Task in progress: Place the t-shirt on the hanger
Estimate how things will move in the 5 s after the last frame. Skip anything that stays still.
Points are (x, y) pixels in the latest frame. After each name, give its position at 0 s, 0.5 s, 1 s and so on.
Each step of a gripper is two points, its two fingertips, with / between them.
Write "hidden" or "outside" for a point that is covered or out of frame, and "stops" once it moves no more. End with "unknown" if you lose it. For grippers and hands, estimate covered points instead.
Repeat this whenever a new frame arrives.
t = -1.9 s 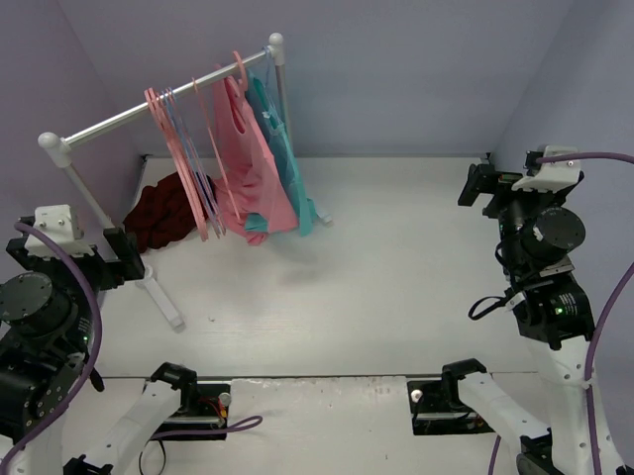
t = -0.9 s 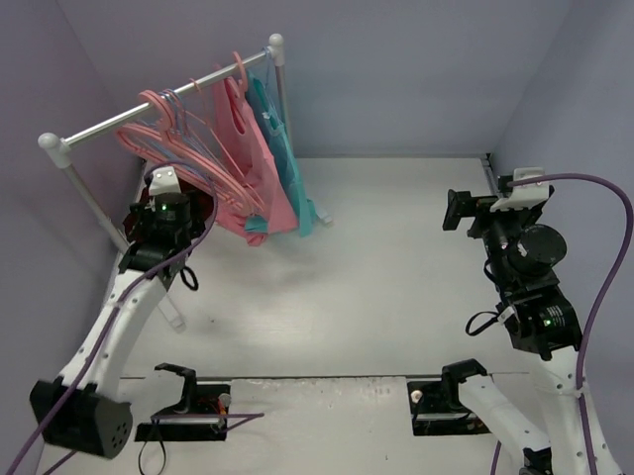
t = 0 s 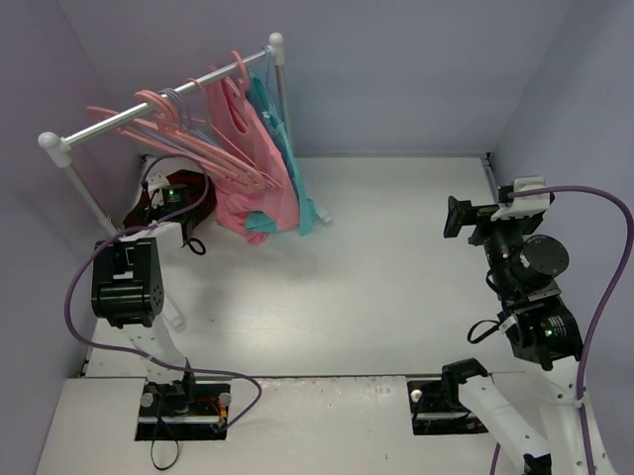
dark red t-shirt: (169, 207) (167, 214) (198, 250) (250, 248) (295, 258) (324, 307) (324, 307) (323, 308) (322, 308) (320, 310) (338, 254)
pink plastic hanger: (172, 150) (180, 165) (179, 165) (180, 164) (181, 168) (181, 167) (187, 161) (183, 159) stops
robot's left gripper: (157, 228)/(178, 217) (173, 227)/(173, 227) (194, 247)/(194, 247) (257, 199)/(257, 199) (303, 200)/(303, 200) (262, 275)/(284, 283) (273, 287)/(294, 294) (287, 287)/(306, 295) (295, 295)/(296, 295) (288, 290)/(288, 290) (283, 245)/(283, 245)
robot's right gripper: (451, 195)/(499, 191) (439, 196)/(485, 189) (428, 193)/(472, 184) (422, 187)/(464, 179) (424, 185)/(468, 178) (374, 225)/(407, 218) (346, 277)/(366, 268) (342, 286)/(355, 278) (328, 297)/(341, 285) (320, 300)/(330, 291) (334, 233)/(334, 233)

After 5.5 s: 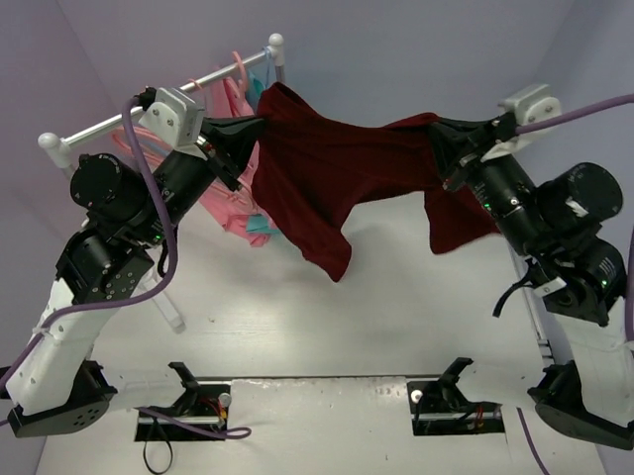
dark red t-shirt: (362, 176) (348, 208) (333, 242) (337, 277) (338, 283) stops
robot's left gripper: (260, 117)/(260, 117) (306, 218)/(306, 218) (305, 184)/(305, 184) (278, 285)/(278, 285) (274, 258)/(294, 263) (242, 175)/(273, 173) (208, 150)/(237, 142) (185, 158)/(206, 149) (177, 170)/(197, 160) (181, 175)/(200, 166) (175, 179)/(193, 170)
robot's right gripper: (422, 116)/(422, 116) (371, 218)/(371, 218) (393, 193)/(393, 193) (391, 264)/(392, 264) (383, 273)/(403, 273) (378, 231)/(401, 229) (371, 237)/(395, 232) (369, 245)/(393, 239) (368, 249)/(393, 243) stops

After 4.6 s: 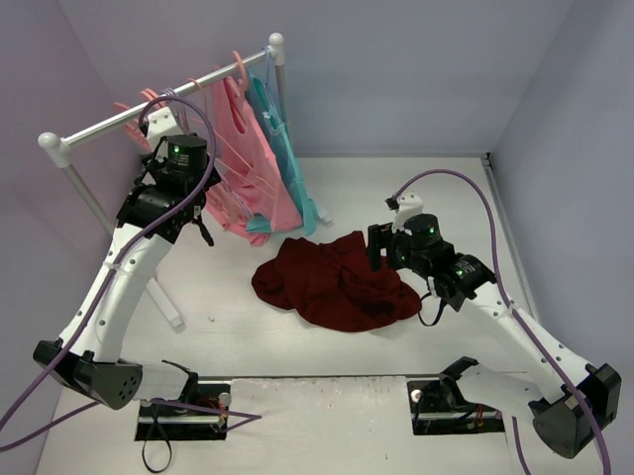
pink plastic hanger: (176, 162) (180, 166) (178, 167) (175, 168) (171, 169) (169, 169) (169, 169) (168, 162) (171, 167) (170, 169) (159, 166)
robot's left gripper: (181, 177)/(199, 168) (174, 179)/(192, 169) (173, 176)/(183, 171) (172, 183)/(182, 177) (168, 181)/(178, 176) (158, 179)/(166, 176) (162, 179)/(170, 177) (167, 181)/(174, 179) (160, 183)/(176, 175) (166, 178)/(177, 173) (161, 177)/(163, 176)
robot's right gripper: (368, 251)/(392, 245) (365, 254)/(390, 246) (363, 255)/(388, 247) (363, 258)/(388, 249) (363, 259)/(388, 250) (361, 262)/(386, 253) (360, 263)/(385, 253) stops

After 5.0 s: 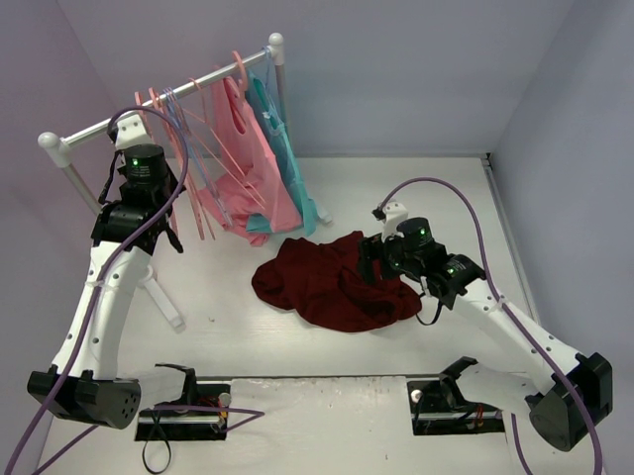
dark red t-shirt: (338, 284) (338, 284) (338, 284) (338, 284) (338, 284) (338, 284) (338, 284) (338, 284) (335, 282) (334, 275) (333, 271)
pink plastic hanger: (160, 166) (156, 169) (135, 184) (126, 248) (168, 314) (216, 321) (258, 288) (266, 277) (255, 276) (253, 271) (261, 266)
robot's left gripper: (161, 177)/(163, 176) (159, 175)/(161, 175) (139, 179)/(139, 179) (125, 252)/(125, 252) (161, 305)/(161, 305) (204, 321)/(204, 321) (248, 282)/(248, 282) (258, 272)/(258, 272) (249, 272)/(249, 272) (239, 269)/(239, 269) (250, 264)/(250, 264)
robot's right gripper: (358, 267)/(383, 257) (358, 267)/(382, 257) (357, 268)/(382, 257) (361, 265)/(386, 255) (365, 252)/(392, 244) (374, 252)/(395, 250) (383, 276)/(405, 277) (378, 285)/(400, 286) (381, 301)/(382, 301) (385, 260)/(385, 260) (379, 264)/(392, 261)

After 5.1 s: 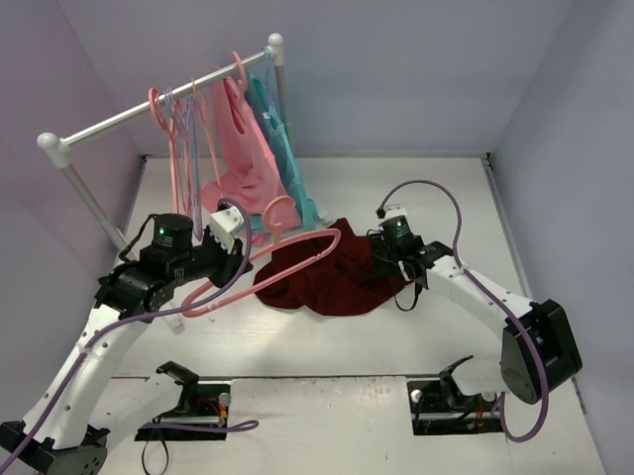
dark red t-shirt: (333, 271) (333, 271) (334, 270) (335, 268) (334, 265) (337, 250) (365, 238) (369, 232) (367, 223) (365, 220) (366, 227)
pink plastic hanger: (263, 265) (270, 268) (289, 270) (298, 264) (305, 263) (320, 233) (337, 210) (349, 207) (352, 203) (344, 204) (346, 211)
robot's left gripper: (251, 264)/(251, 264) (257, 267)/(257, 267) (274, 270)/(274, 270) (282, 263)/(282, 263) (291, 265)/(291, 265) (306, 238)/(306, 238) (324, 211)/(324, 211) (338, 221)/(338, 221) (347, 213)/(347, 213) (333, 212)/(333, 212) (341, 224)/(341, 224)
robot's right gripper: (379, 266)/(392, 264) (384, 277)/(392, 276) (389, 261)/(389, 261) (383, 250)/(383, 250) (387, 241)/(387, 241) (381, 199)/(381, 199) (373, 173)/(373, 173) (382, 166)/(382, 166) (374, 157)/(374, 157) (366, 180)/(366, 180) (363, 163)/(363, 163)

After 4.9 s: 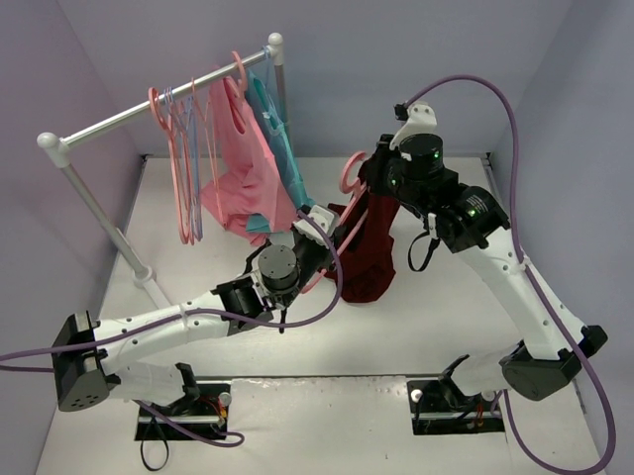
dark red t-shirt: (367, 228) (363, 225) (363, 234) (365, 239) (364, 238) (363, 244) (368, 251) (370, 252) stops
pink plastic hanger: (350, 214) (334, 203) (338, 213) (339, 223) (335, 223) (337, 225) (343, 235) (343, 235) (349, 236) (353, 223) (346, 212)
robot's left gripper: (341, 223)/(341, 223) (318, 212)/(318, 212) (326, 224)/(326, 224) (328, 234)/(328, 234) (318, 232)/(318, 232) (320, 231)/(320, 231) (325, 239)/(325, 239) (321, 238)/(321, 238) (329, 236)/(329, 236) (304, 187)/(322, 208) (245, 183)/(272, 189)
robot's right gripper: (364, 167)/(364, 167) (349, 167)/(350, 167) (340, 170)/(340, 170) (337, 171)/(343, 170) (380, 176)/(404, 155) (383, 205)/(400, 175) (378, 214)/(391, 184) (377, 221)/(380, 213) (379, 226)/(382, 220) (376, 221)/(377, 219) (379, 216)/(380, 214)

